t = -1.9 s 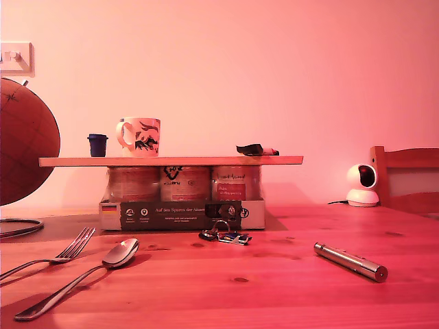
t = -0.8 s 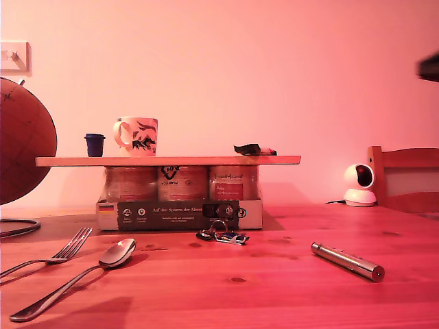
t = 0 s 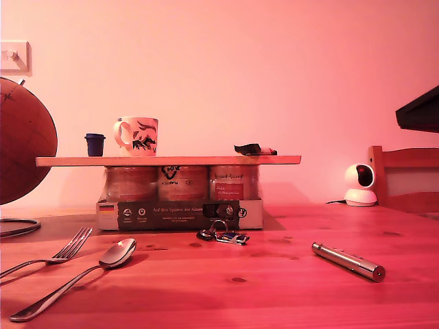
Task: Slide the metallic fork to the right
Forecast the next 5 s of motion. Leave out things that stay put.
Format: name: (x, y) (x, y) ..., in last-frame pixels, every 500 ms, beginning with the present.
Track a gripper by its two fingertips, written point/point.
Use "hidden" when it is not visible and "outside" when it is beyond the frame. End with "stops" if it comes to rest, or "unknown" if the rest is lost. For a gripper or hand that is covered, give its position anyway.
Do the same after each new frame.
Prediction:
metal fork: (49, 260) (49, 260) (49, 260) (49, 260) (52, 260) (53, 256) (64, 256) (72, 255) (99, 248) (121, 247) (137, 261)
left gripper: outside outside (10, 256)/(38, 258) (18, 268)/(32, 268) (24, 274)/(32, 273) (34, 268)/(42, 266) (57, 265)/(66, 263) (69, 261)/(78, 259) (102, 250)/(109, 247) (127, 248)/(135, 245) (143, 262)/(151, 259)
right gripper: (400, 127)/(396, 112) (402, 127)/(397, 113) (403, 128)/(399, 114) (405, 140)/(400, 126) (405, 145)/(401, 131) stops

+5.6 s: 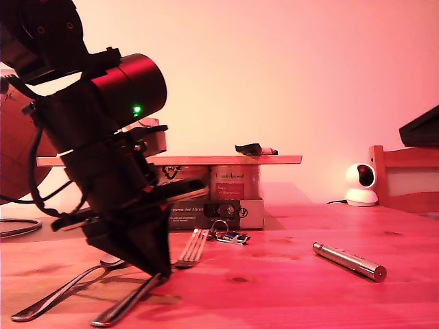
metal fork: (156, 279) (182, 280) (209, 282) (225, 281) (228, 280) (228, 280) (228, 280) (239, 282) (276, 286) (287, 284) (288, 284)
left gripper: (161, 280)/(169, 276) (187, 279)/(194, 275) (214, 277)/(221, 273) (239, 271)/(248, 266) (229, 245)/(241, 244) (219, 253)/(237, 250) (223, 272)/(243, 267) (244, 271)/(263, 265) (280, 276)/(299, 268) (289, 269)/(309, 260) (243, 208)/(259, 201)
right gripper: (404, 145)/(399, 130) (404, 145)/(399, 129) (404, 143)/(399, 128) (402, 142)/(398, 126) (402, 141)/(397, 125) (402, 141)/(397, 125) (402, 141)/(397, 125) (402, 141)/(397, 125) (402, 141)/(397, 125) (402, 141)/(397, 125) (413, 130)/(409, 116)

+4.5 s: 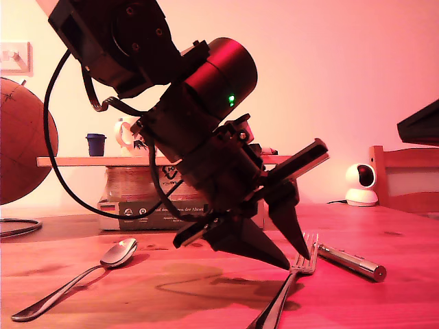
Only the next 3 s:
left gripper: (289, 269)/(309, 260) (243, 208)/(259, 201) (197, 147)/(208, 141) (152, 86)/(158, 82) outside outside outside
right gripper: (402, 141)/(397, 125) (413, 130)/(409, 116) (424, 120)/(420, 107) (435, 109)/(432, 98) outside outside outside

